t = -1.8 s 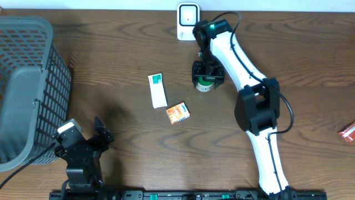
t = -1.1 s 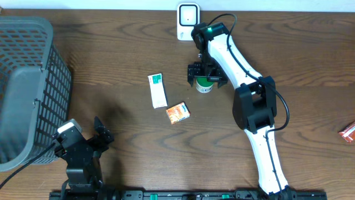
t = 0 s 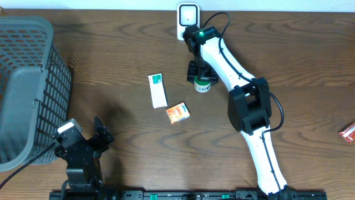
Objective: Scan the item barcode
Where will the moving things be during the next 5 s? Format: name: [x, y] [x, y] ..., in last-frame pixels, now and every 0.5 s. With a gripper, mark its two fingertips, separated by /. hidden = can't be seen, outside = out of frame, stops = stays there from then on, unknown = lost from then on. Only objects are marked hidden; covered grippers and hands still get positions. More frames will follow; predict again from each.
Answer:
white bottle with green lid: [202, 84] [201, 83] [203, 91] [200, 94] [190, 93] [181, 70] hidden hidden hidden hidden [289, 49]
right gripper: [192, 84]/[212, 85] [191, 83]/[211, 84] [193, 92]/[213, 96] [189, 94]/[209, 100] [177, 93]/[199, 97] [169, 72]/[190, 74] [170, 34]/[190, 33] [175, 12]/[195, 10] [177, 14]/[198, 11] [222, 26]/[242, 26] [278, 48]/[298, 51]

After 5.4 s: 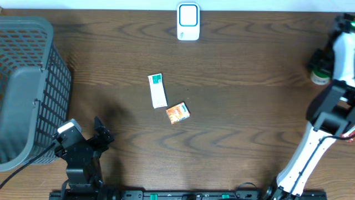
white bottle with green lid: [321, 75] [336, 89] [347, 100] stops
small orange packet: [178, 113] [178, 113] [178, 113] [178, 113] [178, 113] [175, 115] [179, 117] [189, 117] stops
right gripper: [311, 71]/[330, 77] outside outside [293, 38]/[316, 55] [177, 89]/[205, 80] [165, 112]/[187, 101] [167, 116]/[185, 107] [174, 110]/[191, 103] [174, 97]/[196, 93] [174, 98]/[200, 95] [175, 109]/[202, 107]

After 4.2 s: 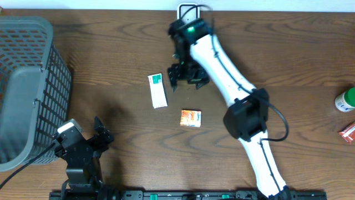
small orange packet: [191, 118] [191, 118] [191, 118] [190, 118] [190, 118] [193, 118] [196, 118] [199, 120] [197, 122] [196, 123] [194, 124]
right gripper: [174, 92]/[198, 88] [174, 103]/[201, 100] [175, 114]/[203, 112] [176, 122]/[203, 121] [178, 122]/[201, 123] [182, 114]/[206, 116] [180, 111]/[209, 113] [183, 118]/[208, 117] [188, 116]/[212, 117] [184, 120]/[212, 122] [179, 124]/[204, 128]

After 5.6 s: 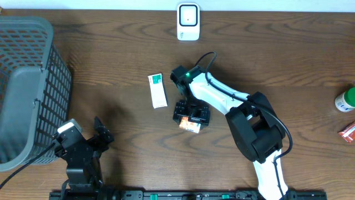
small orange packet: [190, 124] [194, 122] [202, 119] [206, 118] hidden hidden [191, 15] [217, 23] [243, 31] [271, 48] [307, 84]
right gripper: [179, 124]/[201, 128] [184, 122]/[204, 126] [191, 119]/[213, 122] [194, 107]/[216, 109] [190, 73]/[210, 74] [185, 41]/[204, 41] [183, 17]/[202, 16] [208, 25]/[227, 25] [233, 33]/[253, 34] [262, 44]/[283, 46] [299, 58]/[321, 64]

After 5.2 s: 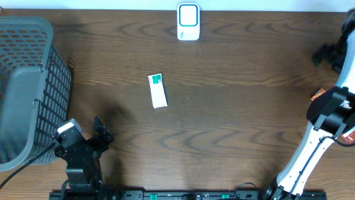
flat white and green box: [158, 91] [158, 91] [158, 91] [158, 90] [158, 90] [159, 89] [159, 89] [159, 89] [151, 95] [143, 100] [140, 102]
right gripper: [316, 65]/[339, 72] [252, 81]/[276, 84] [188, 98]/[213, 96] [138, 111]/[162, 105] [147, 108]/[165, 105] [156, 106]/[168, 104] [169, 73]/[180, 74] [161, 81]/[179, 82] [149, 88]/[167, 88] [137, 95]/[155, 94] [130, 95]/[148, 95]

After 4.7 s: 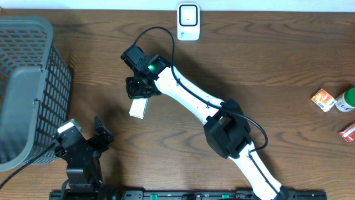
flat white and green box: [140, 102] [140, 102] [142, 103] [147, 104] [147, 104] [147, 104] [147, 105] [147, 105] [153, 101] [169, 91] [177, 86]
right gripper: [132, 98]/[150, 96] [128, 94]/[147, 94] [131, 94]/[149, 94] [143, 98]/[159, 96] [151, 103]/[171, 94] [151, 115]/[168, 103] [145, 122]/[162, 110] [150, 118]/[161, 108] [156, 110]/[165, 102] [173, 99]/[181, 92] [182, 94]/[190, 88]

